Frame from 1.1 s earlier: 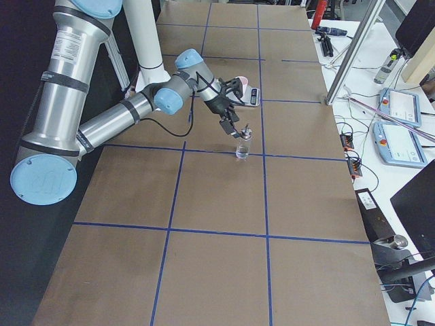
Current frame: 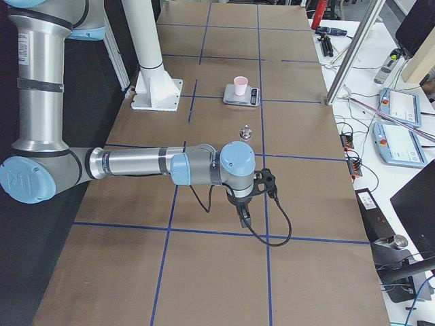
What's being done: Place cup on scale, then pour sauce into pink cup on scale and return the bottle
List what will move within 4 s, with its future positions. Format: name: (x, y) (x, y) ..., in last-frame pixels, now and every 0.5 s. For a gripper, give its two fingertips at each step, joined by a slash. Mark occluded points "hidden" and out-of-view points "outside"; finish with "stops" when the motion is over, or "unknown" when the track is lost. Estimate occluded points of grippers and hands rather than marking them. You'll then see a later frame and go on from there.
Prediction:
robot's right gripper: (237, 199)/(244, 222) (221, 215)/(228, 240) (225, 218)/(229, 244) (236, 211)/(236, 236) (237, 204)/(237, 228) (237, 206)/(238, 230) stops

